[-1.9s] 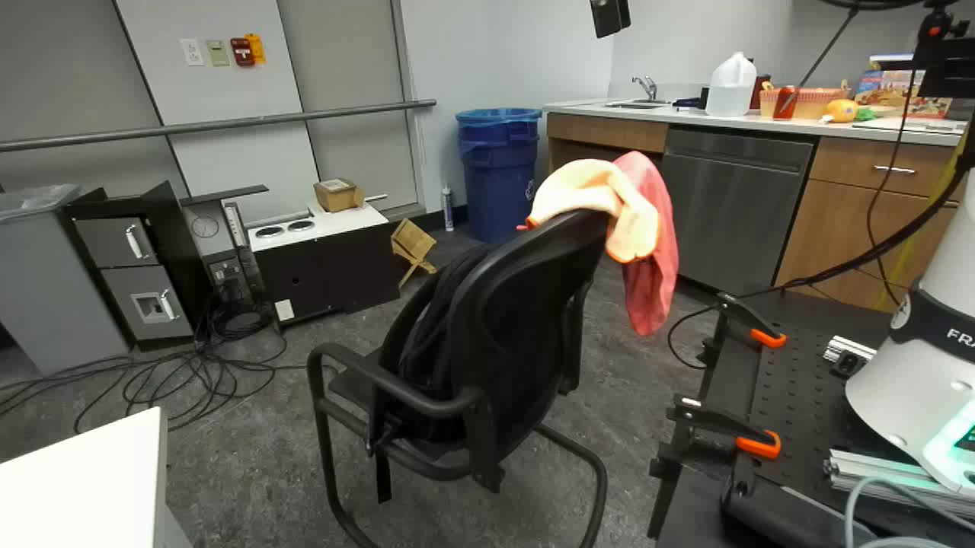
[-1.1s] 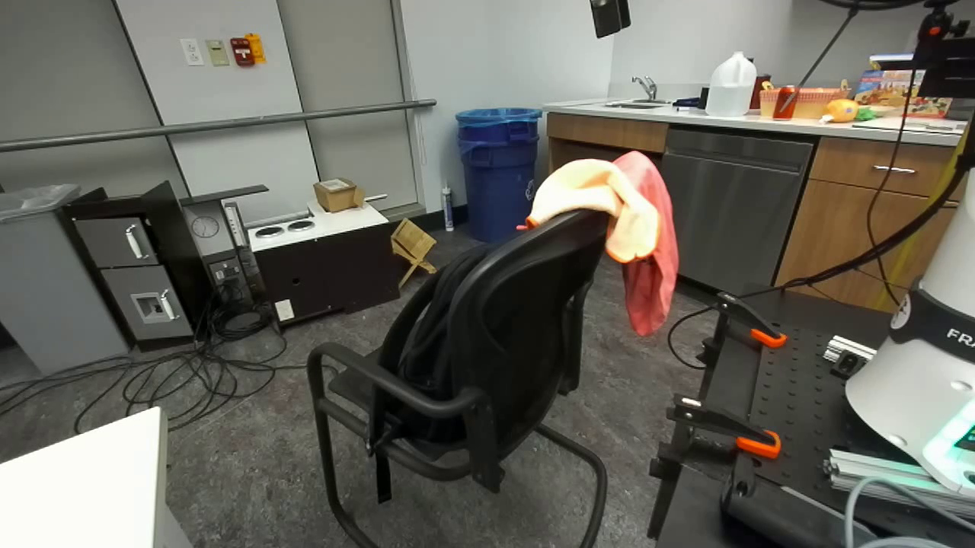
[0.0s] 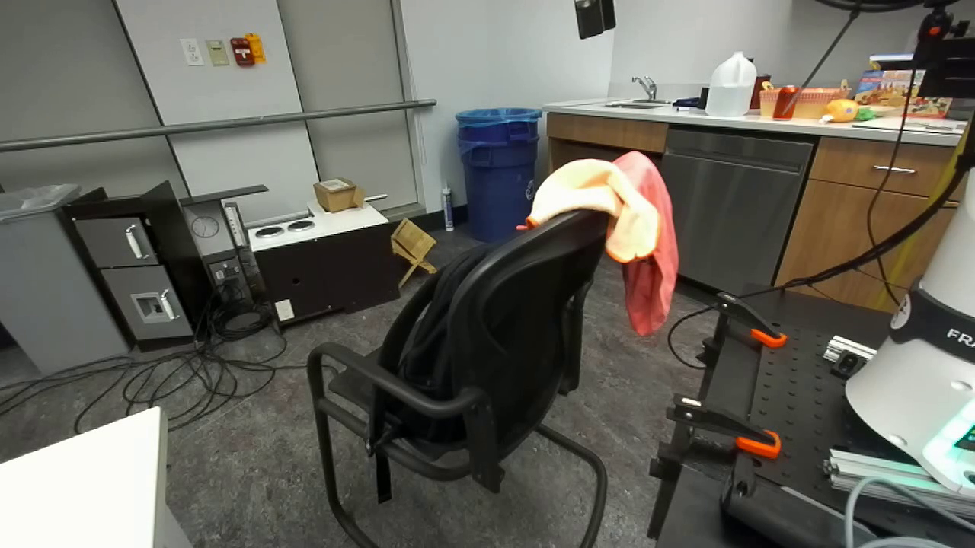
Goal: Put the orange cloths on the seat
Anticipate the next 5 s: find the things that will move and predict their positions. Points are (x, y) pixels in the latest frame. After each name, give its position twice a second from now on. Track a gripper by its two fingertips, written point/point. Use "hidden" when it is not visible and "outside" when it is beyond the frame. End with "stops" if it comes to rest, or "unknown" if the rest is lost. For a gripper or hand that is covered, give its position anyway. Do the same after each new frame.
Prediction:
light orange cloth: (597, 202) (597, 202) (597, 202) (597, 202) (597, 202) (597, 202) (597, 202) (597, 204) (591, 192) (521, 168) (479, 158)
gripper: (605, 28)/(591, 36) (598, 32)/(583, 40) outside outside (592, 25)/(573, 29) (593, 114)/(577, 125) (599, 163)/(580, 178) (597, 185)/(584, 194) (570, 171)/(570, 172) (510, 122)/(509, 123) (472, 108)/(471, 109)

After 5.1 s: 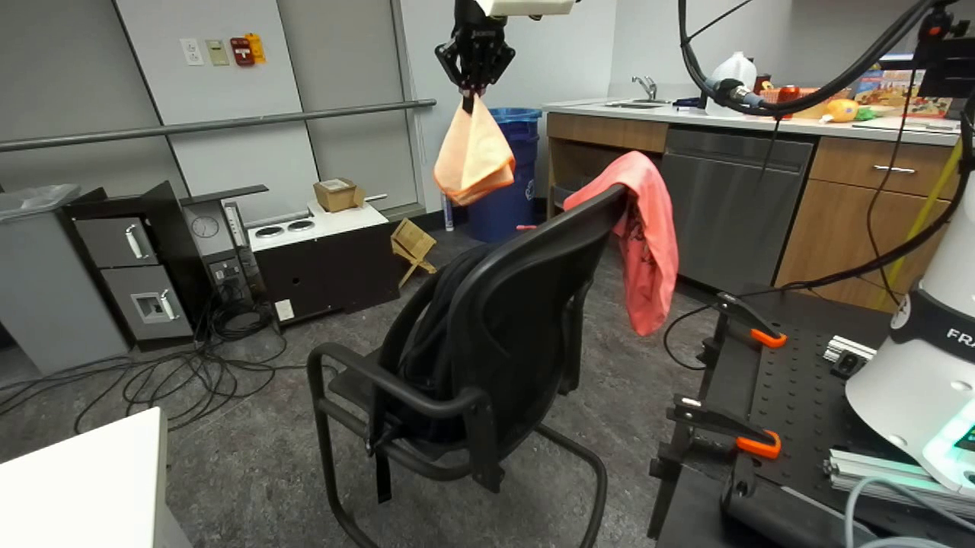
light orange cloth: (474, 157) (444, 324) (442, 335) stops
coral orange cloth: (626, 233) (626, 233) (626, 233) (626, 233) (626, 233) (626, 233) (626, 233) (626, 233) (617, 210) (603, 184) (525, 141)
gripper: (472, 109)/(469, 110) (490, 114)/(460, 119) (541, 101)/(502, 115) (588, 96)/(559, 111) (622, 117)/(600, 131) (650, 141)/(632, 155) (657, 151)/(641, 166) (651, 162)/(643, 171) (642, 159)/(640, 162) (582, 118)/(579, 121) (504, 56)/(499, 57)

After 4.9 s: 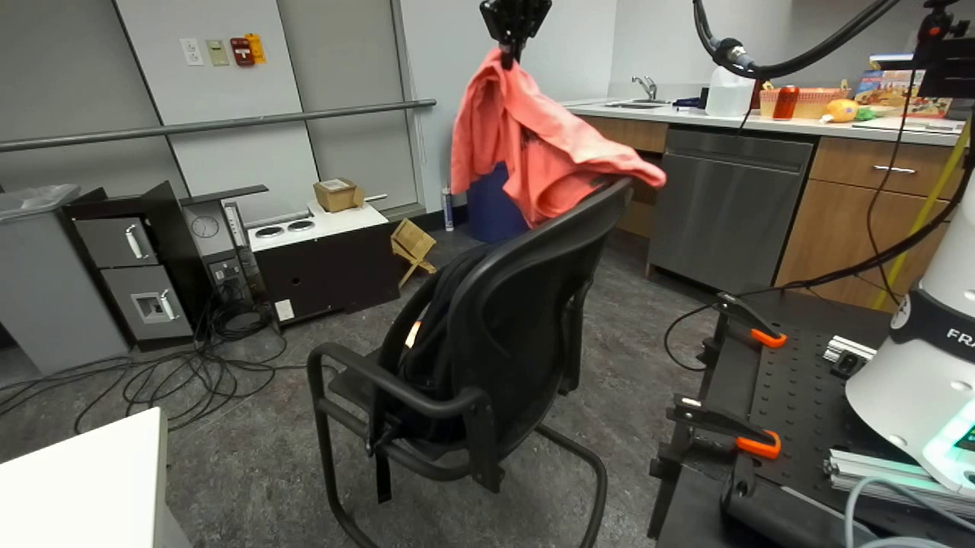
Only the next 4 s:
coral orange cloth: (535, 145) (463, 115) (457, 294) (457, 321) stops
gripper: (512, 64)/(507, 65) (474, 22)/(468, 22) (489, 37)/(467, 41) (507, 55)/(465, 59) (535, 47)/(494, 52) (551, 24)/(512, 28) stops

